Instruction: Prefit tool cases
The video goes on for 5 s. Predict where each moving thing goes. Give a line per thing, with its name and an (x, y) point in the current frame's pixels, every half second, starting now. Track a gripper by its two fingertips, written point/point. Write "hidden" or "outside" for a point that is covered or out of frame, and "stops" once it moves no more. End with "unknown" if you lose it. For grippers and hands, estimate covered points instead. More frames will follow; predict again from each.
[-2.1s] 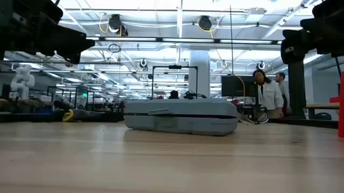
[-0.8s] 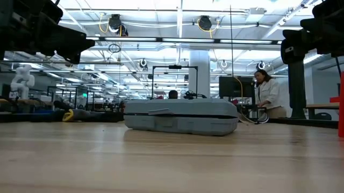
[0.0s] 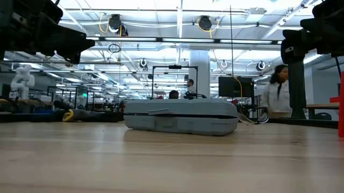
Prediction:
robot's left gripper: (94, 45)/(86, 38) (94, 45)/(86, 38) (94, 45)/(86, 38) (94, 45)/(86, 38) (94, 45)/(86, 38) (94, 45)/(86, 38) (94, 43)/(86, 37) (92, 2)/outside outside (105, 26)/(103, 17) (148, 7)/outside
robot's right gripper: (299, 24)/(283, 33) (299, 24)/(283, 33) (299, 24)/(283, 33) (299, 24)/(283, 33) (299, 24)/(283, 33) (299, 24)/(283, 33) (299, 24)/(283, 33) (295, 23)/(281, 31) outside outside/(277, 10) outside/(271, 8)

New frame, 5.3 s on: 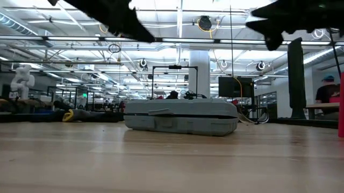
gray plastic tool case: (181, 117) (181, 117) (181, 117) (183, 117) (185, 117) (176, 113) (168, 96) (177, 104) (167, 111) (157, 118) (159, 123)
black and pink screwdriver: hidden hidden hidden hidden hidden hidden (162, 112) (175, 113) (160, 112) (148, 112) (149, 112)
pink tape measure with strap: hidden hidden hidden hidden hidden hidden (202, 80) (205, 94) (206, 100) (207, 105) (210, 113)
robot's left gripper: (151, 42)/(153, 41) (115, 78)/(114, 81) (104, 90)/(103, 93) (88, 89)/(90, 93) (85, 86)/(87, 91) (85, 86)/(88, 91) (92, 84)/(95, 88) (100, 77)/(103, 78) (111, 64)/(114, 63) (116, 18)/(117, 9) (114, 21)/(116, 15)
robot's right gripper: (248, 16)/(243, 26) (202, 38)/(199, 42) (172, 71)/(170, 68) (167, 107)/(162, 97) (164, 119)/(161, 107) (161, 99)/(161, 99) (168, 58)/(168, 57) (175, 82)/(175, 82) (183, 62)/(183, 62) (194, 96)/(194, 96) (195, 85)/(196, 83)

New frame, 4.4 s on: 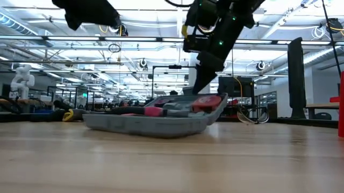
gray plastic tool case: (157, 117) (159, 123) (159, 124) (159, 125) (161, 125) (177, 125) (190, 124) (190, 124) (190, 124) (183, 124) (170, 124)
black and pink screwdriver: (147, 112) (149, 112) (149, 112) (149, 112) (157, 112) (173, 112) (183, 113) (183, 113) (183, 113) (183, 113) (198, 113)
pink tape measure with strap: (206, 103) (210, 113) (209, 116) (209, 118) (212, 118) hidden hidden hidden hidden hidden (155, 117)
robot's left gripper: (117, 22)/(118, 13) (114, 21)/(116, 14) (106, 58)/(109, 55) (90, 109)/(92, 112) (108, 128)/(111, 130) (142, 110)/(146, 105) (147, 100)/(152, 100) (147, 100)/(150, 103) (141, 104)/(144, 107) (139, 121)/(142, 124) (124, 128)/(129, 130)
robot's right gripper: (194, 93)/(194, 93) (194, 90)/(195, 88) (220, 66)/(220, 66) (239, 100)/(239, 100) (231, 131)/(231, 131) (213, 117)/(213, 117) (212, 88)/(212, 88) (234, 106)/(234, 106) (253, 121)/(253, 121) (246, 130)/(246, 130) (236, 126)/(236, 126)

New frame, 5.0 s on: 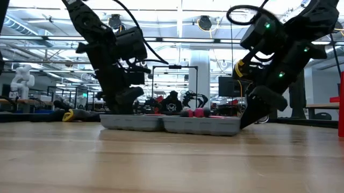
gray plastic tool case: (170, 124) (180, 124) (189, 124) stops
black and pink screwdriver: (198, 113) (205, 113) (212, 113) (210, 113) (207, 112) (218, 100) (243, 102) (257, 119) (258, 125) stops
pink tape measure with strap: (155, 117) (150, 117) (146, 117) stops
robot's left gripper: (124, 128)/(129, 130) (117, 125)/(122, 126) (107, 106)/(112, 107) (125, 72)/(129, 72) (124, 73)/(129, 74) (124, 73)/(129, 74) (124, 73)/(129, 74) (124, 73)/(129, 74) (128, 83)/(130, 86) (132, 102)/(131, 106) (134, 108)/(133, 110)
robot's right gripper: (236, 126)/(236, 126) (233, 122)/(233, 122) (226, 89)/(226, 89) (209, 94)/(209, 96) (205, 118)/(207, 117) (203, 101)/(203, 101) (249, 99)/(250, 98) (248, 116)/(251, 114) (224, 89)/(226, 90) (223, 85)/(224, 86) (223, 85)/(224, 86)

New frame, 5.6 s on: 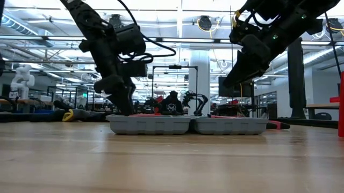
gray plastic tool case: (187, 124) (183, 114) (175, 109) (177, 111) (191, 113) (195, 112) (186, 116) (186, 121) (196, 125) stops
pink tape measure with strap: (145, 117) (148, 102) hidden (147, 97) (158, 99) (161, 98) (159, 99) (154, 89) (121, 84) (65, 110) (74, 124)
robot's left gripper: (132, 118)/(132, 118) (139, 83)/(139, 83) (140, 59)/(140, 59) (164, 72)/(164, 72) (169, 57)/(169, 57) (168, 65)/(168, 65) (168, 65)/(168, 65) (166, 58)/(166, 58) (140, 25)/(140, 25) (97, 72)/(96, 72) (95, 83)/(92, 82)
robot's right gripper: (223, 84)/(225, 86) (223, 84)/(225, 86) (223, 84)/(225, 86) (223, 84)/(224, 85) (223, 85)/(225, 86) (196, 81)/(197, 83) (170, 110)/(170, 110) (164, 119)/(164, 119) (181, 87)/(181, 87) (209, 73)/(209, 73) (220, 82)/(220, 83)

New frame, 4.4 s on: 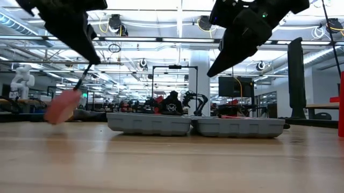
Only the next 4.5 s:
gray plastic tool case: (196, 125) (196, 125) (196, 125) (196, 125) (184, 125) (190, 125) (196, 125) (200, 125) (184, 125) (182, 125)
pink tape measure with strap: (63, 106) (74, 124) stops
robot's left gripper: (97, 65)/(97, 65) (95, 82)/(93, 81) (122, 72)/(122, 72) (137, 67)/(138, 67) (137, 73)/(138, 74) (140, 82)/(141, 83) (159, 83)/(161, 83) (191, 99)/(195, 99) (198, 115)/(202, 115) (201, 115)/(206, 115)
robot's right gripper: (209, 74)/(209, 74) (218, 79)/(217, 80) (235, 94)/(234, 94) (227, 110)/(226, 109) (224, 134)/(225, 131) (215, 95)/(215, 95) (229, 102)/(229, 102) (236, 115)/(238, 115) (220, 119)/(222, 125) (213, 114)/(214, 121)

